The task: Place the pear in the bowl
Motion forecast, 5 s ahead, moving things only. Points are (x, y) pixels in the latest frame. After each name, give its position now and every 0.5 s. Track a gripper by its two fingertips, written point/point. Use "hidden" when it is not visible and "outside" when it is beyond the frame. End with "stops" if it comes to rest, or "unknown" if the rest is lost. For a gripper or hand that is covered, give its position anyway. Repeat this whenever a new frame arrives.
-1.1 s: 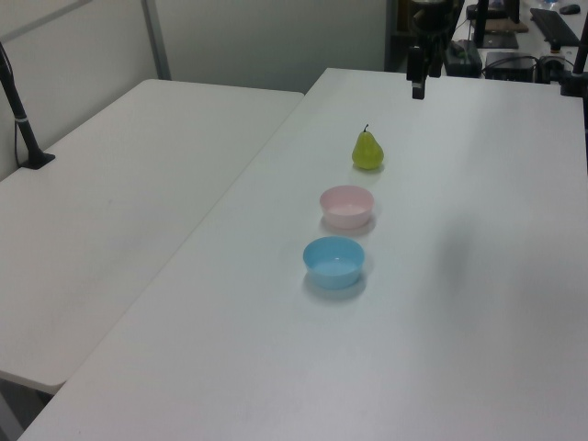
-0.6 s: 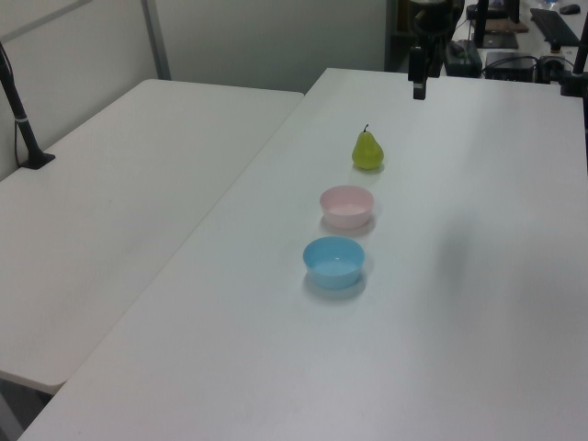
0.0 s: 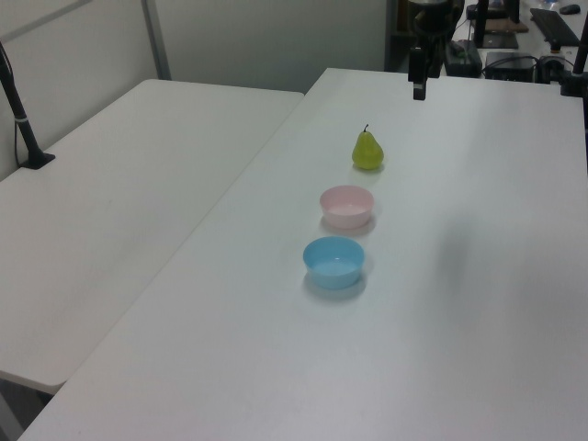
green pear: (367, 152) (367, 152) (367, 152) (367, 152) (367, 152) (368, 151) (369, 147) (368, 135) (354, 135) (341, 167) (347, 189)
gripper: (433, 79)/(420, 99) (425, 77)/(413, 96) (407, 88)/(394, 107) (391, 113)/(379, 132) (381, 128)/(368, 147) (370, 138)/(358, 154) (367, 142)/(360, 153) (369, 124)/(361, 136) (353, 124)/(344, 135) (339, 158)/(329, 170) (347, 183)/(338, 197)

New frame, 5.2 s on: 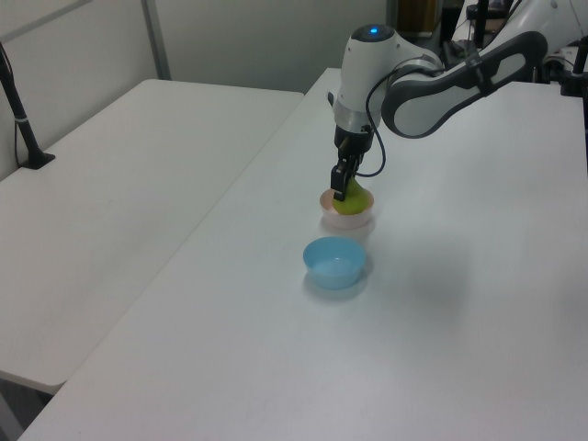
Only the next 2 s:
gripper: (347, 185)/(338, 199) (345, 190)/(335, 205) (346, 168)/(331, 190) (390, 109)/(373, 131) (439, 70)/(426, 90)

